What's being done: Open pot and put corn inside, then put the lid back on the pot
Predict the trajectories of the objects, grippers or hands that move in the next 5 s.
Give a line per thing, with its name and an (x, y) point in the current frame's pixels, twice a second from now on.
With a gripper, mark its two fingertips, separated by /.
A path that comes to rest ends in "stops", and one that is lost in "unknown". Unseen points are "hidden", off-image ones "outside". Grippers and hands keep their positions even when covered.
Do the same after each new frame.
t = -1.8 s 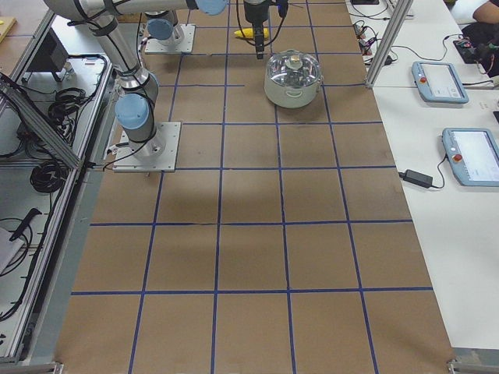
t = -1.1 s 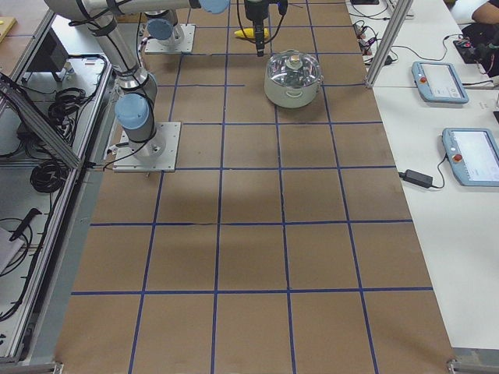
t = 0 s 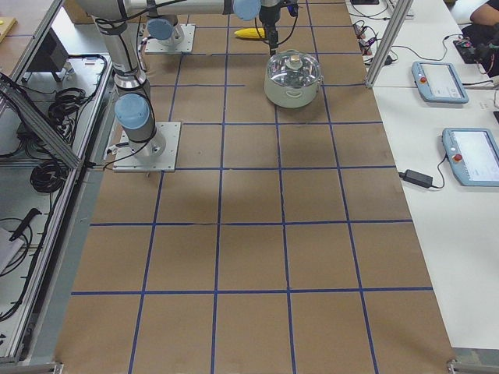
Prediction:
glass pot lid: (293, 69) (293, 69) (293, 69) (293, 69) (293, 69) (293, 69) (293, 69) (293, 65) (291, 47) (289, 30) (275, 34)
robot's left gripper: outside outside outside outside outside outside outside outside outside outside (257, 8)/(258, 17)
robot's right gripper: (267, 43)/(272, 57) (277, 43)/(282, 57) (289, 44)/(295, 58) (294, 50)/(300, 62) (296, 53)/(302, 65) (292, 55)/(298, 66) (292, 56)/(297, 66) (294, 58)/(297, 65) (296, 44)/(299, 51) (289, 17)/(292, 24) (268, 7)/(270, 14)

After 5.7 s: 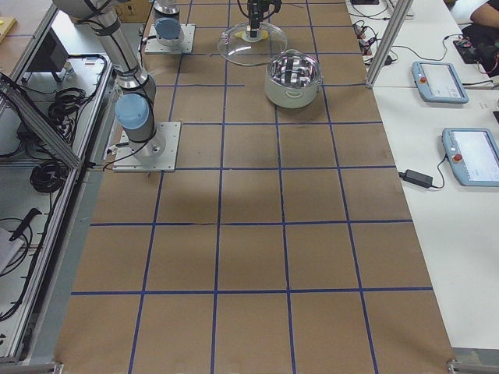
glass pot lid: (253, 44) (250, 49) (247, 55) (246, 56) (246, 56) (246, 55) (246, 55) (246, 55) (249, 55) (256, 56) (264, 56)
yellow corn cob: (252, 34) (253, 33) (255, 32) (262, 31) (271, 29) (280, 30) (285, 48) (290, 66) (294, 78) stops
robot's left gripper: (257, 25)/(256, 34) (257, 30)/(257, 38) (259, 32)/(259, 36) (268, 29)/(269, 32) (281, 24)/(282, 26) (293, 39)/(294, 42) (302, 59)/(303, 62) (302, 60)/(304, 66) (304, 38)/(309, 49) (296, 10)/(299, 21) outside
robot's right gripper: (253, 29)/(254, 37) (247, 41)/(248, 49) (246, 42)/(247, 51) (246, 42)/(247, 50) (246, 42)/(247, 50) (246, 42)/(247, 50) (246, 42)/(247, 50) (246, 42)/(247, 50) (246, 42)/(247, 50) (254, 41)/(255, 50) (264, 43)/(265, 51)

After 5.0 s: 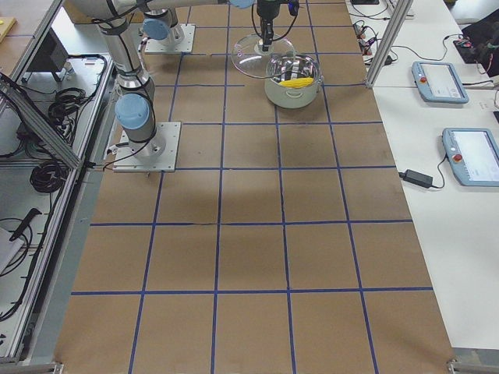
glass pot lid: (264, 56) (278, 57) (287, 60) (296, 62) (304, 65) (303, 65) (301, 65) (299, 65) (297, 64) stops
robot's right gripper: (263, 42)/(264, 51) (278, 45)/(280, 53) (293, 50)/(296, 58) (303, 54)/(306, 62) (305, 54)/(308, 61) (304, 54)/(306, 61) (303, 55)/(305, 63) (301, 55)/(303, 63) (298, 54)/(300, 61) stops

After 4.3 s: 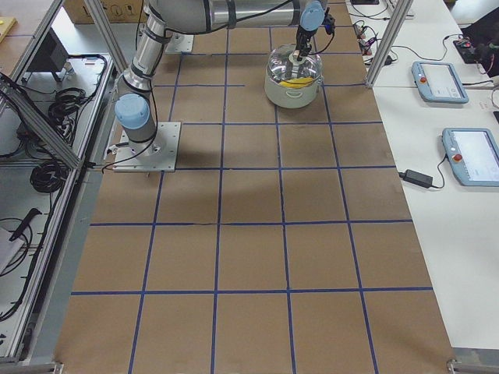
robot's right gripper: (297, 53)/(299, 61) (296, 54)/(298, 62) (296, 55)/(298, 63) (296, 56)/(298, 63) (294, 56)/(296, 64) (295, 56)/(297, 64) (297, 53)/(300, 65) (303, 48)/(305, 62) (311, 35)/(313, 51) (276, 33)/(278, 50) (253, 38)/(255, 54)

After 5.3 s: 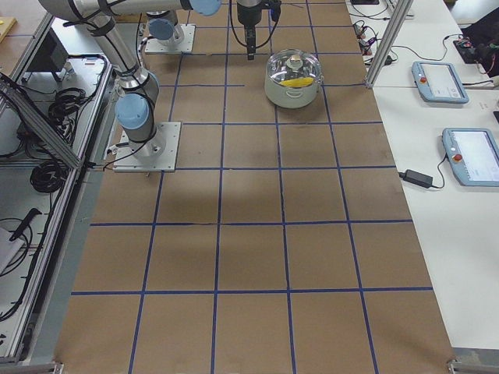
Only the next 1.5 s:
robot's right gripper: (250, 43)/(251, 60) (262, 44)/(264, 60) (268, 45)/(270, 61) (271, 49)/(274, 64)

